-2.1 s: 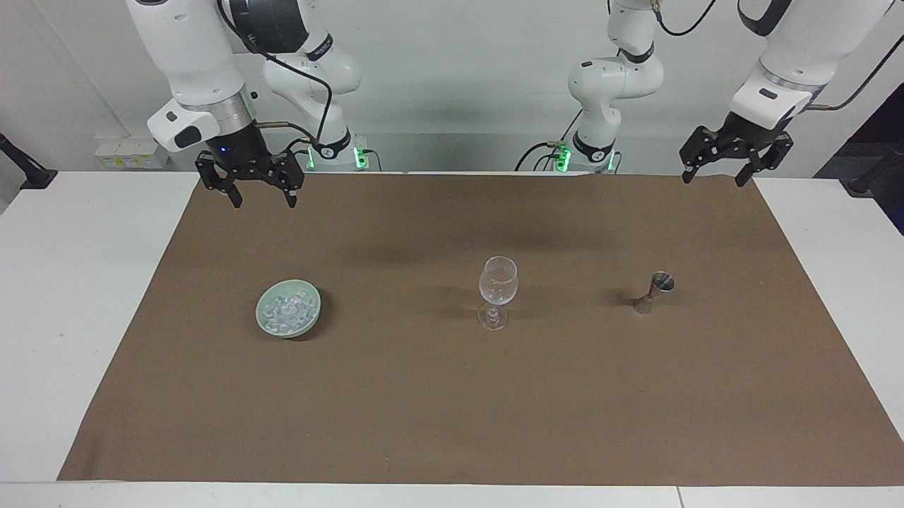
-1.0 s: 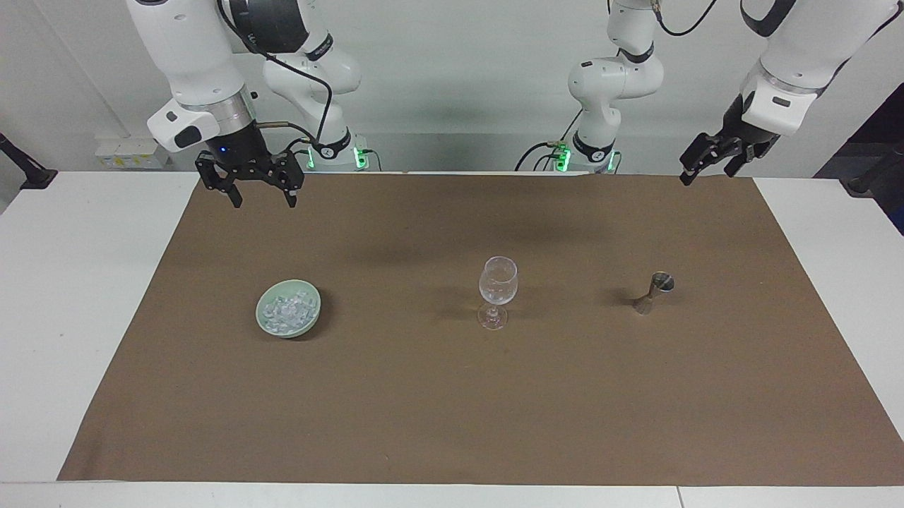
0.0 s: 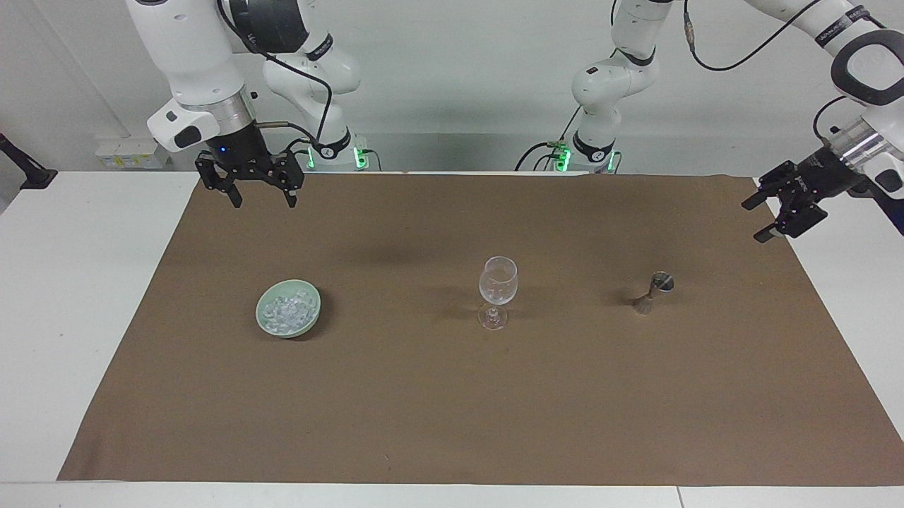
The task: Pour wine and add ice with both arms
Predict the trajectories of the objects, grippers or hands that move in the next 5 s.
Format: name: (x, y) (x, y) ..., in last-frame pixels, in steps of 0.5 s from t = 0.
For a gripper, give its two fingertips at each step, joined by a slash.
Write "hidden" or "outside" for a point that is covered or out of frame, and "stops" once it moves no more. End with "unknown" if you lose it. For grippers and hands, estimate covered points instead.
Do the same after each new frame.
robot's left gripper: (758, 237)/(747, 207) (763, 274)/(740, 240) (760, 276)/(737, 243) (742, 281)/(720, 247) (716, 296)/(696, 261) (701, 305)/(683, 270) (690, 315)/(672, 281) (676, 322)/(658, 289) (664, 320)/(648, 288) (665, 316)/(649, 284) (655, 311)/(643, 284)

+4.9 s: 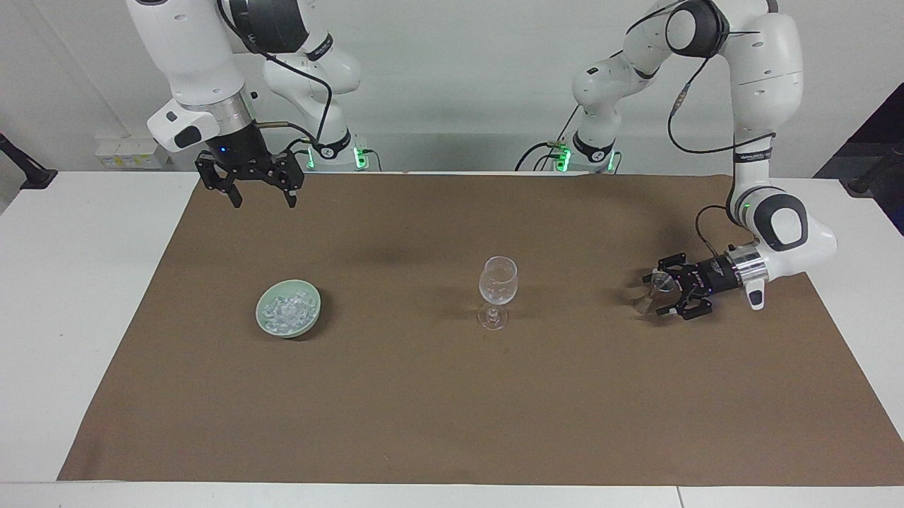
metal jigger: (653, 292) (652, 291) (651, 291) (654, 289) (643, 283) (612, 271) (581, 262) (552, 259) (533, 261) stops
robot's left gripper: (658, 313)/(644, 283) (649, 305)/(641, 288) (645, 300)/(641, 293) (648, 300)/(644, 293) (646, 296)/(642, 288) (611, 283)/(608, 274) (576, 274)/(574, 265) (552, 273)/(549, 264) (531, 271)/(528, 263) stops

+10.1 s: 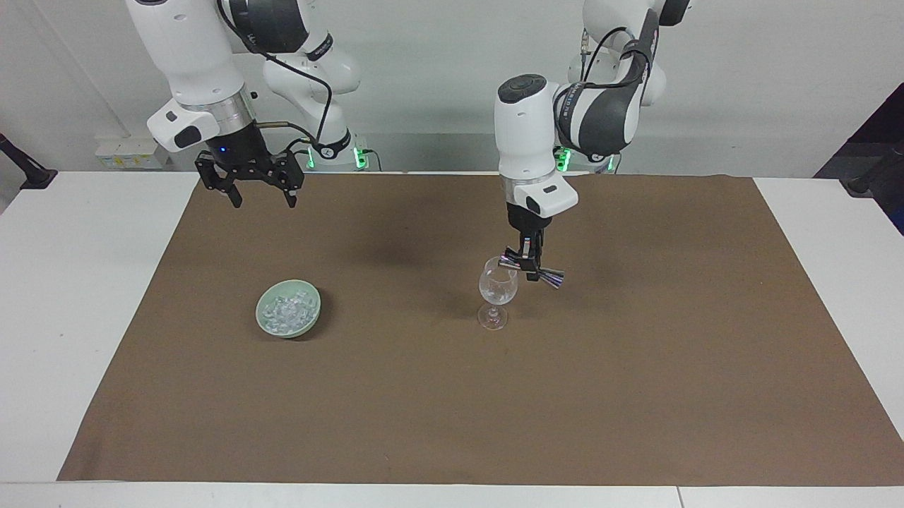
metal jigger: (531, 270) (535, 271) (538, 272) (539, 276) (533, 274) (531, 274) (531, 272) (520, 264) (537, 261) (585, 268) (632, 272)
robot's left gripper: (533, 280)/(534, 273) (536, 281)/(538, 274) (539, 282)/(541, 275) (541, 285)/(543, 279) (534, 283)/(537, 277) (533, 283)/(535, 277) (533, 281)/(535, 275) (520, 274)/(521, 267) (535, 272)/(534, 265) (584, 279)/(582, 270) (631, 284)/(628, 276)
robot's right gripper: (241, 204)/(292, 204) (241, 204)/(292, 204) (241, 204)/(292, 204) (241, 204)/(292, 204) (241, 204)/(292, 204) (238, 203)/(288, 203) (214, 203)/(263, 206) (205, 205)/(255, 208) (205, 208)/(255, 211) (225, 221)/(275, 222) (256, 267)/(301, 267)

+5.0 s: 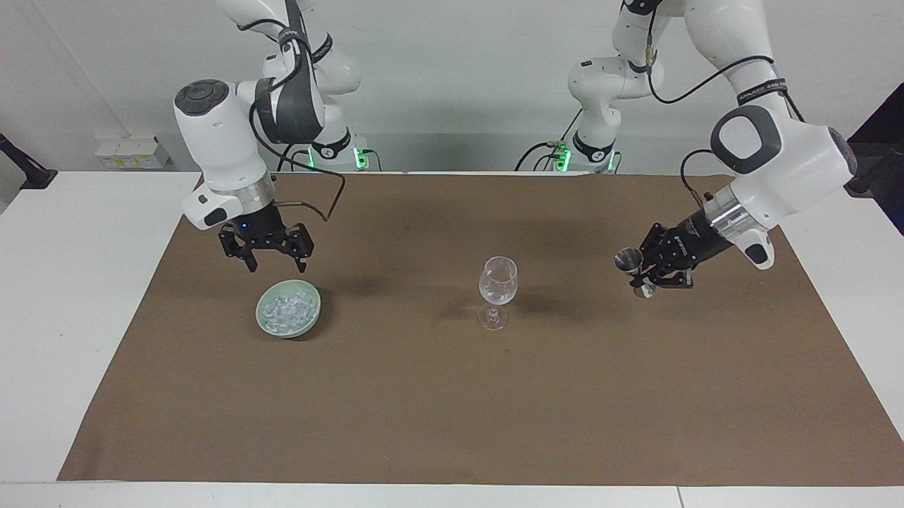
metal jigger: (636, 272) (650, 277) (653, 283) stops
clear ice cube: (287, 308) (287, 308) (287, 308) (287, 308) (287, 308) (287, 308) (287, 308) (287, 308) (287, 308) (285, 310) (273, 296)
robot's left gripper: (634, 285)/(630, 276) (644, 288)/(641, 280) (650, 295)/(647, 288) (647, 296)/(643, 289) (645, 295)/(642, 288) (651, 302)/(639, 278) (669, 296)/(656, 268) (709, 277)/(707, 252) (723, 268)/(740, 252) (691, 253)/(728, 246) (675, 205)/(720, 205)
robot's right gripper: (257, 269)/(302, 269) (260, 283)/(301, 285) (266, 295)/(302, 297) (271, 304)/(306, 305) (275, 304)/(306, 305) (279, 306)/(302, 307) (278, 308)/(301, 309) (276, 308)/(299, 309) (279, 308)/(297, 309) (281, 309)/(294, 310) (269, 300)/(283, 301)

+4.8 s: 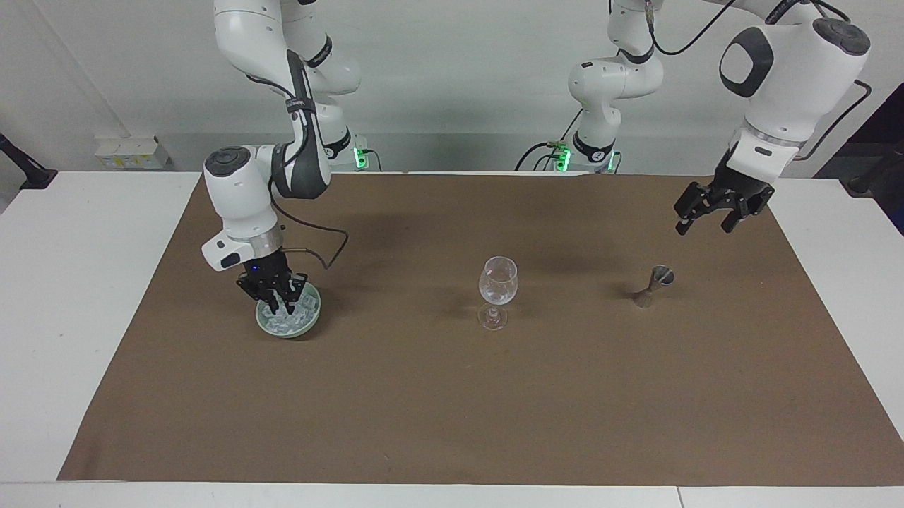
clear ice cube: (282, 310) (263, 280) (268, 226) (335, 205) (398, 206) (464, 230) (498, 259) (501, 268) (499, 269) (497, 291) (497, 291)
robot's left gripper: (681, 230)/(723, 228) (676, 191)/(724, 191) (682, 187)/(730, 187) (681, 179)/(729, 179) stops
robot's right gripper: (277, 311)/(290, 311) (258, 277)/(272, 278) (254, 217)/(271, 218) (331, 204)/(347, 204) (384, 194)/(400, 195) (465, 231)/(481, 231) (494, 262)/(510, 261) (495, 269)/(510, 268) (492, 266)/(507, 266) (483, 262)/(518, 262) (460, 256)/(505, 255)

